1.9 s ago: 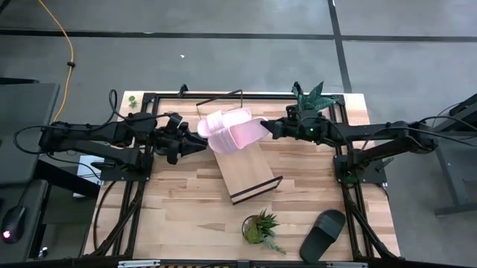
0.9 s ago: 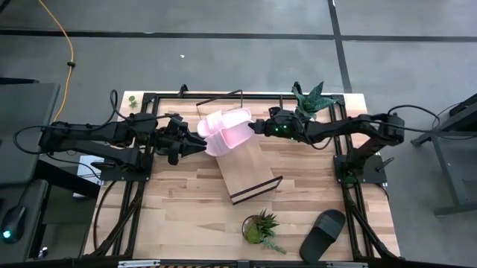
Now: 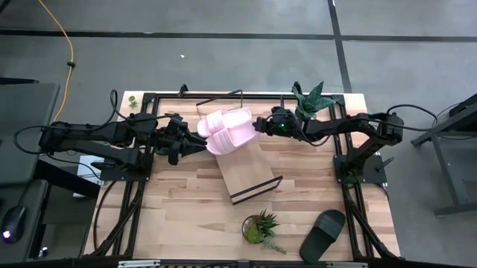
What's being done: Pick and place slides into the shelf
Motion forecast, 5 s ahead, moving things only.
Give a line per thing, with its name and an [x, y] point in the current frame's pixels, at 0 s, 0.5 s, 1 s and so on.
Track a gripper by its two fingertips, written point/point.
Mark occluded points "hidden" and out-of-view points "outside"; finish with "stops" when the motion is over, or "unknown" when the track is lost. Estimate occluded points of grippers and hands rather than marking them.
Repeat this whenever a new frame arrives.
robot's right gripper: [253, 124]/[255, 124] [253, 122]/[256, 123] [254, 122]/[259, 124] [254, 120]/[260, 120] [256, 139]/[261, 138] [257, 140]/[263, 139] [260, 140]/[262, 139] [256, 142]/[256, 142] [251, 141]/[251, 141] [247, 137]/[247, 137] [270, 137]/[270, 137]

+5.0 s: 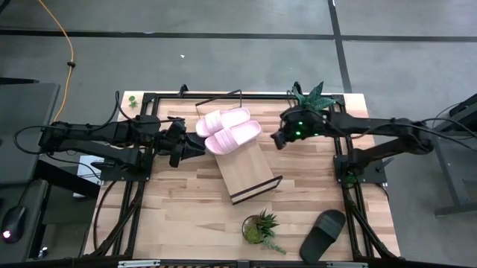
robot's right gripper: [270, 137]/[270, 137] [287, 165]/[290, 163] [312, 183]/[316, 182] [324, 203]/[328, 200] [328, 212]/[331, 209] [332, 216]/[335, 214] [331, 216]/[335, 212] [329, 218]/[334, 213] [326, 223]/[331, 218] stops

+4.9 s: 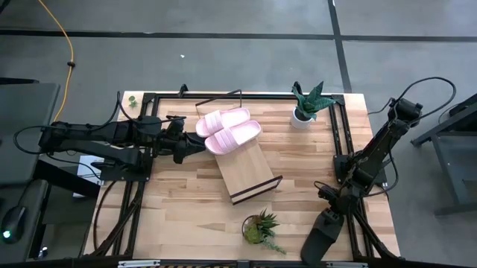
black slide sandal: [322, 237] [320, 237] [316, 234] [310, 227] stops
robot's right gripper: [326, 224]/[329, 221] [326, 222]/[326, 221] [320, 219]/[320, 219] [311, 209]/[311, 209] [307, 204]/[307, 203] [307, 204]/[309, 201] [309, 205]/[311, 202] [309, 205]/[310, 203] [310, 209]/[311, 205] [308, 212]/[308, 209] [309, 212]/[309, 212]

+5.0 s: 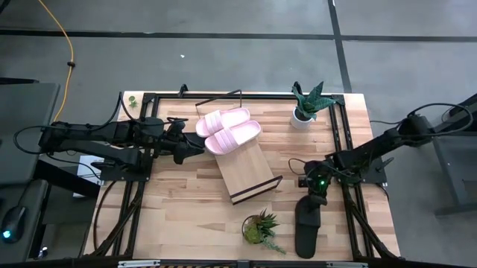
black slide sandal: [307, 226] [306, 224] [303, 218] [284, 189] [275, 170] [266, 155] [256, 150] [253, 153] [249, 154] [245, 155] [245, 155]
robot's right gripper: [309, 212]/[309, 212] [309, 210]/[309, 210] [312, 201]/[312, 201] [301, 178]/[301, 178] [295, 161]/[295, 161] [283, 150]/[283, 150] [268, 145]/[268, 145] [262, 148]/[262, 148] [260, 149]/[260, 149] [254, 149]/[254, 149] [255, 146]/[255, 146]

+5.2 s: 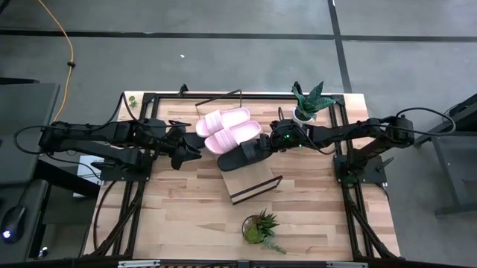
robot's left gripper: [200, 153]/[201, 156] [200, 153]/[201, 156] [200, 153]/[201, 156] [195, 154]/[197, 158] [184, 150]/[188, 153] [173, 130]/[177, 132] [167, 133]/[173, 133] [163, 138]/[169, 138] [164, 138]/[170, 138] [161, 136]/[171, 135] [162, 144]/[171, 142]
robot's right gripper: [255, 146]/[255, 146] [254, 144]/[257, 144] [257, 141]/[259, 141] [257, 138]/[260, 138] [262, 133]/[264, 133] [261, 136]/[263, 135] [260, 141]/[262, 140] stops

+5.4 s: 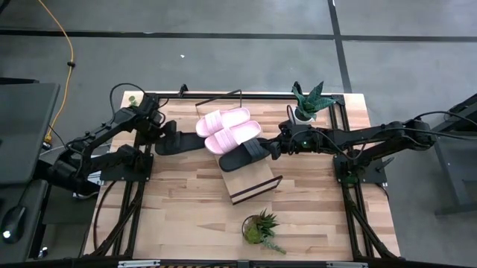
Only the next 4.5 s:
black slide sandal: [182, 143] [183, 141] [186, 141] [186, 142] [185, 148] [185, 156] [183, 158] [179, 146] [176, 133] [175, 127]
robot's left gripper: [166, 142]/[174, 139] [169, 140]/[177, 137] [172, 139]/[174, 138] [172, 139]/[173, 139] [171, 148]/[171, 148] [172, 152]/[172, 152] [171, 153]/[171, 153] [170, 142]/[170, 142] [164, 128]/[164, 128] [157, 123]/[157, 123]

